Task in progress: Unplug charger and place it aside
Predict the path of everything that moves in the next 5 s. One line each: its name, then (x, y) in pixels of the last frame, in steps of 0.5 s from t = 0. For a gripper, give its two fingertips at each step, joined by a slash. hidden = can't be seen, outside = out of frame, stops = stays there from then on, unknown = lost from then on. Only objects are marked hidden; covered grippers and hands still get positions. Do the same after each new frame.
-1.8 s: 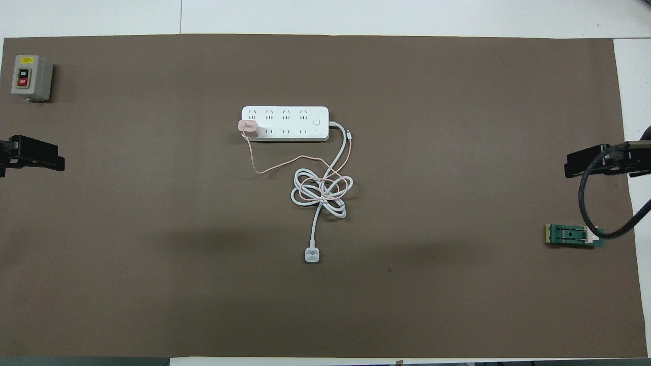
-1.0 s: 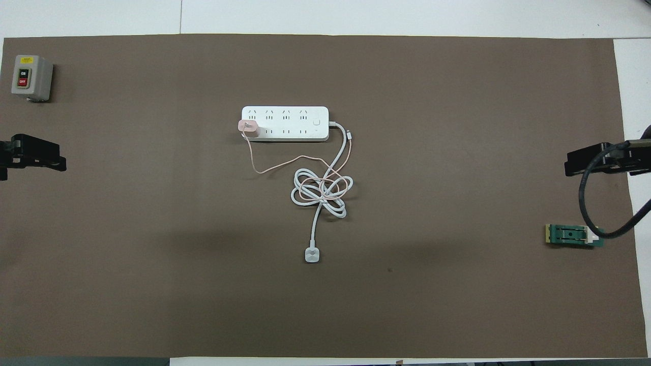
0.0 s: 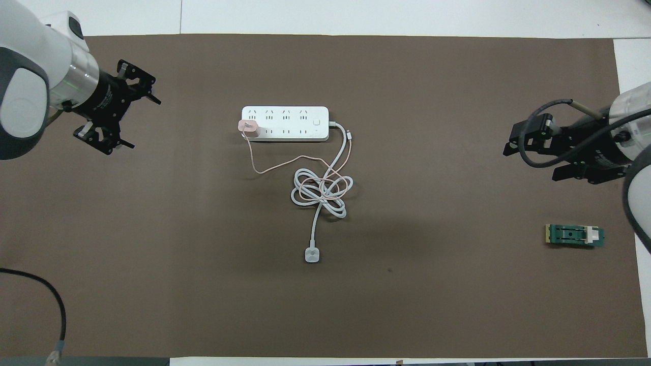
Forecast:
robot's left gripper: (152, 104)/(126, 144) (216, 92)/(212, 131) (233, 103)/(231, 139) (239, 107)/(238, 142) (243, 107)/(241, 141) (245, 108)/(243, 142) (245, 110)/(243, 139) (246, 121)/(245, 132) stops
robot's right gripper: (556, 172)/(510, 150) (435, 172)/(410, 134) (358, 154)/(350, 115) (316, 135)/(317, 100) (304, 136)/(304, 103) (303, 137)/(302, 104) (300, 139)/(299, 106) stops

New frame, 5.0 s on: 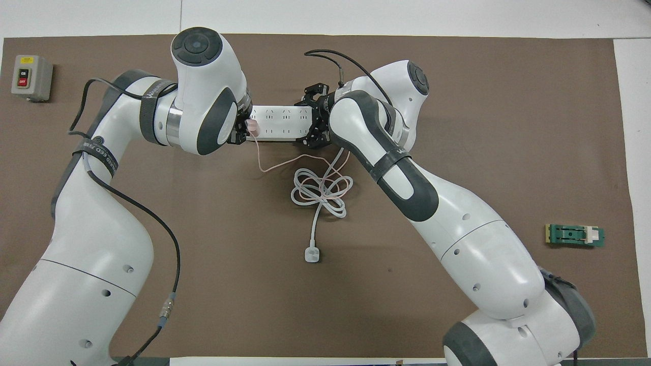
pink charger: (250, 126) (232, 124) (204, 127) (144, 149) (114, 174) (112, 194) (118, 203) (121, 210) (116, 215) stops
robot's left gripper: (246, 121)/(244, 132) (237, 114)/(235, 125) (207, 123)/(199, 133) (151, 142)/(137, 148) (122, 168)/(109, 170) (117, 189)/(105, 189) (125, 199)/(115, 199) (125, 206)/(115, 205) (118, 209)/(104, 208) (92, 202)/(61, 201) (59, 181)/(22, 185)
robot's right gripper: (299, 139)/(297, 108) (299, 139)/(297, 108) (299, 139)/(297, 108) (299, 139)/(297, 108) (296, 137)/(294, 103) (330, 119)/(329, 80) (390, 108)/(383, 63) (469, 118)/(443, 78) (539, 109)/(497, 91) (610, 107)/(557, 107) (644, 153)/(589, 158)

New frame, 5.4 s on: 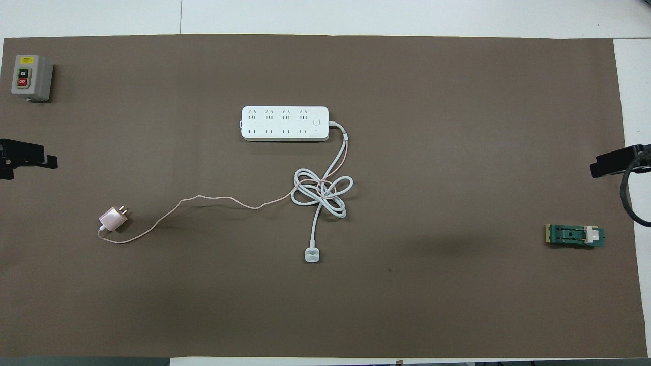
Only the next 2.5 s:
robot's left gripper: (51, 163)/(9, 174) (56, 160)/(2, 173) (77, 161)/(24, 171) (79, 163)/(25, 171) stops

